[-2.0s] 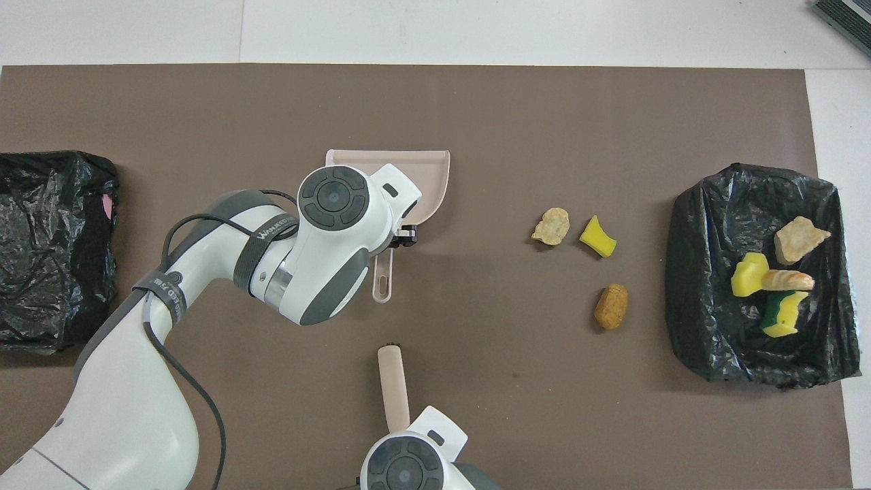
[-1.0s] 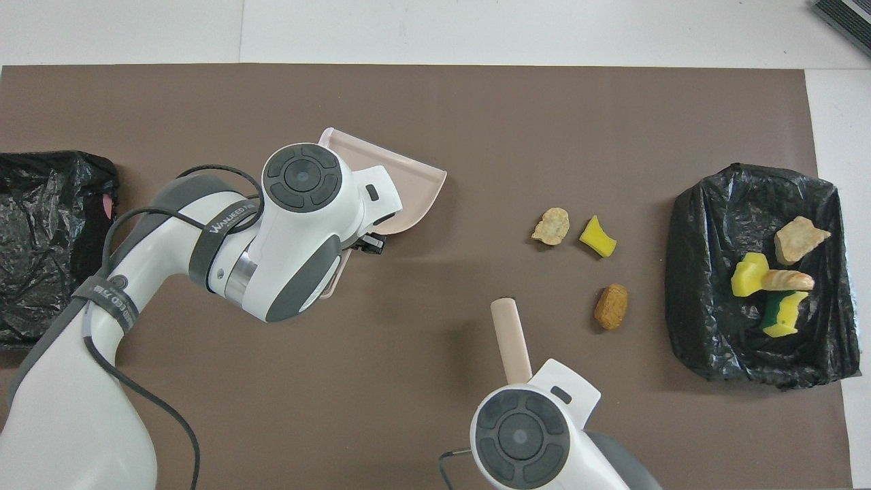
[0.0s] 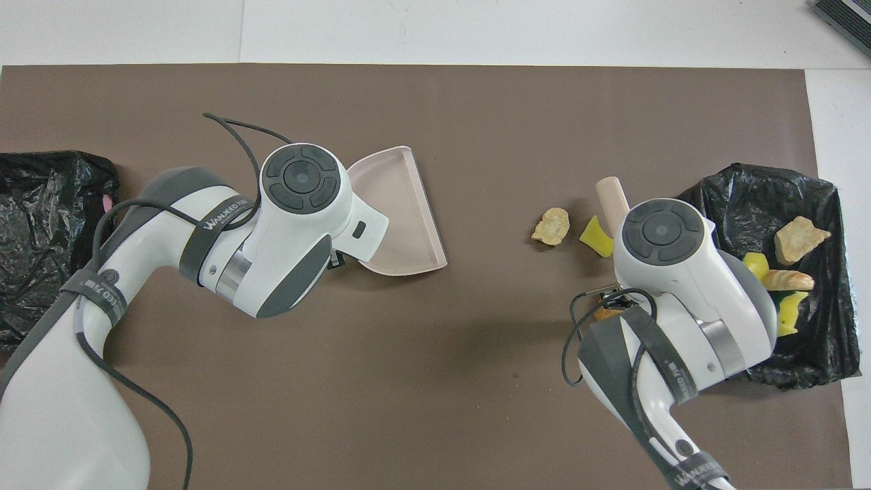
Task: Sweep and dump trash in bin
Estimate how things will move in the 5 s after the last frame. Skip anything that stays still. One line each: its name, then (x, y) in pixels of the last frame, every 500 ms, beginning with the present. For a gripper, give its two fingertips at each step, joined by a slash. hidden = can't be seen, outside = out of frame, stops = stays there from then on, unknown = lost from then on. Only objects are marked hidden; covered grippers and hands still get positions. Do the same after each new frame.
beige dustpan: (365, 225) (365, 233) (369, 260) (369, 267) (369, 277) (370, 284) (366, 290) stops
beige hand brush: (631, 256) (632, 255) (603, 265) (548, 288) (500, 310) (455, 331) (441, 325) (504, 309) (578, 303) (634, 304) (655, 314)
pale bread piece: (551, 226) (551, 226) (551, 226) (501, 245) (454, 265) (410, 285) (389, 288) stops
yellow sponge piece: (597, 237) (596, 237) (578, 247) (524, 271) (473, 294) (426, 313) (410, 311) (475, 303) (543, 295) (587, 288) (603, 282)
robot's left gripper: (329, 241)/(323, 224) (334, 263)/(330, 246) (328, 276)/(325, 259) (327, 281)/(324, 264) (324, 285)/(323, 267) (321, 291)/(320, 273) (317, 300)/(316, 282) stops
robot's right gripper: (653, 296)/(637, 300) (645, 289)/(631, 292) (610, 304)/(595, 307) (563, 325)/(549, 328) (516, 350)/(503, 353) (471, 373)/(457, 375) (451, 365)/(437, 367) (533, 354)/(518, 359) (604, 340)/(589, 346) (669, 343)/(654, 348) (680, 359)/(664, 362)

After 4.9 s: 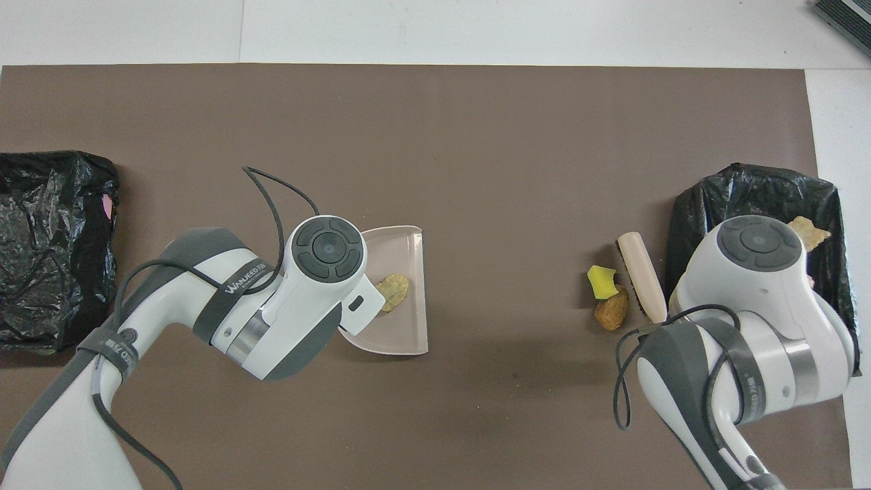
beige hand brush: (657, 310) (647, 323) (607, 336) (595, 336) (619, 329) (625, 345) (613, 351) (571, 345) (508, 345) (468, 348) (433, 342)
yellow sponge piece: (603, 282) (600, 283) (552, 312) (541, 316) (565, 321) (583, 347) (581, 359) (556, 359) (502, 360) (464, 361) (432, 360)
brown nugget: (611, 306) (609, 308) (577, 322) (566, 324) (577, 323) (584, 320) (578, 318) (542, 311) (478, 311) (438, 314) (403, 313)
robot's right gripper: (680, 354)/(665, 357) (666, 369)/(651, 371) (629, 377)/(615, 379) (628, 367)/(614, 370) (651, 381)/(635, 383) (650, 394)/(634, 396) (634, 399)/(619, 400) (587, 387)/(573, 388) (526, 388)/(512, 389) (449, 389)/(435, 389) (431, 378)/(417, 378)

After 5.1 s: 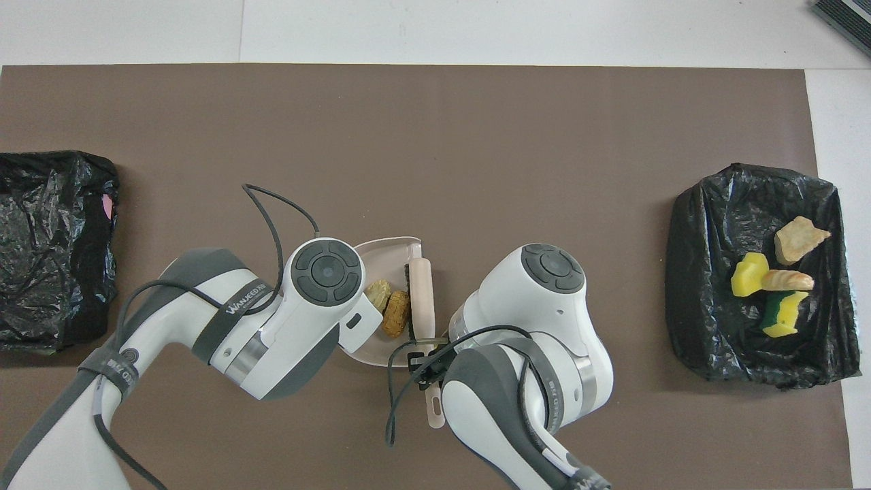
beige dustpan: (365, 304) (363, 310) (361, 323) (355, 339) (352, 347) (352, 347) (350, 346) (345, 342) (332, 332) (286, 305) (213, 270)
beige hand brush: (426, 340) (493, 351) (518, 393) (485, 399) (451, 397) (422, 396) (409, 395) (426, 396) (444, 399) (447, 392) (449, 401)
pale bread piece: (376, 298) (371, 305) (370, 316) (365, 332) (361, 339) (354, 339) (345, 338) (338, 333) (321, 320) (274, 295) (199, 259)
yellow sponge piece: (426, 359) (452, 365) (453, 365) (443, 361) (422, 357) (397, 347) (383, 338) (381, 335) (368, 324) (325, 295) (254, 258)
brown nugget: (396, 313) (390, 317) (388, 331) (382, 347) (378, 355) (370, 349) (361, 342) (356, 338) (341, 328) (297, 300) (223, 264)
robot's left gripper: (313, 315)/(313, 298) (312, 317)/(312, 300) (307, 331)/(308, 314) (299, 352)/(300, 334) (298, 356)/(298, 338) (296, 356)/(297, 338) (294, 356)/(294, 338) (292, 353)/(292, 335) (278, 342)/(279, 325) (239, 319)/(239, 301) (158, 290)/(156, 270)
robot's right gripper: (437, 380)/(423, 380) (515, 398)/(498, 398) (531, 451)/(515, 450) (501, 447)/(485, 446) (442, 451)/(427, 449) (402, 446)/(388, 444) (413, 449)/(398, 448) (444, 448)/(429, 451) (462, 453)/(446, 455) (456, 450)/(440, 450) (455, 457)/(440, 456)

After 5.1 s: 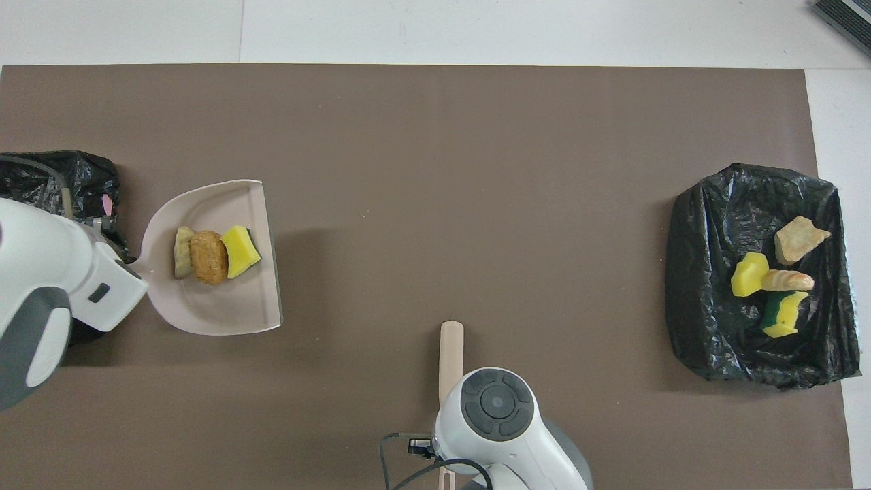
beige dustpan: (199, 263) (65, 240) (2, 238) hidden hidden hidden hidden (43, 200) (134, 197) (224, 199) (313, 203)
pale bread piece: (184, 252) (46, 231) hidden hidden (3, 234) (37, 249) (50, 248) (50, 248) (50, 248) hidden (50, 248)
yellow sponge piece: (240, 250) (107, 228) (11, 222) (13, 224) (20, 227) (23, 231) (16, 231) hidden (16, 231) hidden (16, 231)
brown nugget: (208, 257) (73, 235) hidden hidden (15, 256) (46, 287) (48, 290) (48, 290) (48, 290) (48, 290) hidden
robot's left gripper: (134, 283)/(132, 263) outside outside outside outside outside outside outside (92, 222)/(85, 203) (228, 240)/(213, 228) (299, 248)/(281, 243)
robot's right gripper: (455, 456)/(440, 455) (451, 462)/(437, 461) (454, 464)/(436, 464) (471, 461)/(418, 462) (469, 438)/(415, 437) (515, 382)/(455, 381) (612, 319)/(545, 319) (744, 268)/(673, 277) (850, 265)/(772, 270) (854, 259)/(776, 263) (853, 258)/(776, 263)

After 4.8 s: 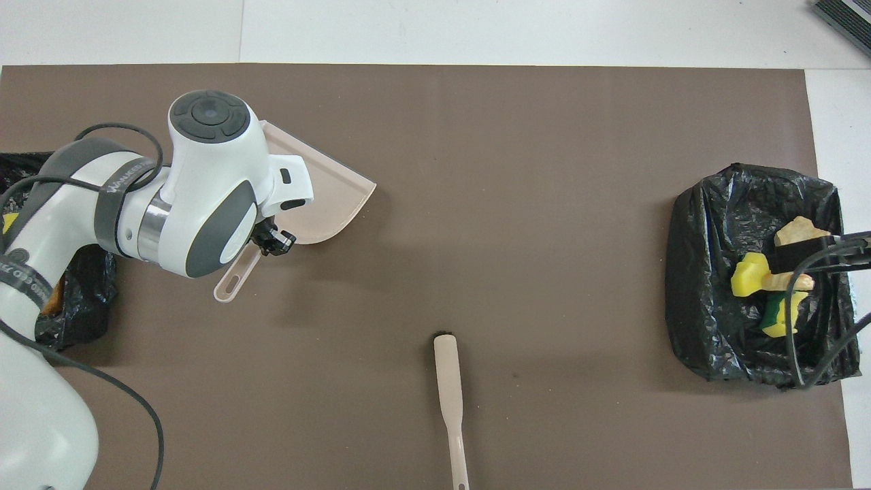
beige dustpan: (291, 201) (339, 201) (378, 188) (412, 184) (436, 196) (440, 200) (441, 206) stops
robot's left gripper: (273, 248)/(256, 240) (329, 243)/(311, 240) (383, 227)/(365, 229) (426, 229)/(409, 231) (447, 239)/(430, 241) (453, 242)/(436, 243) (456, 232)/(417, 236) (425, 219)/(368, 225) (306, 216)/(239, 215) (143, 242)/(64, 234) (77, 250)/outside

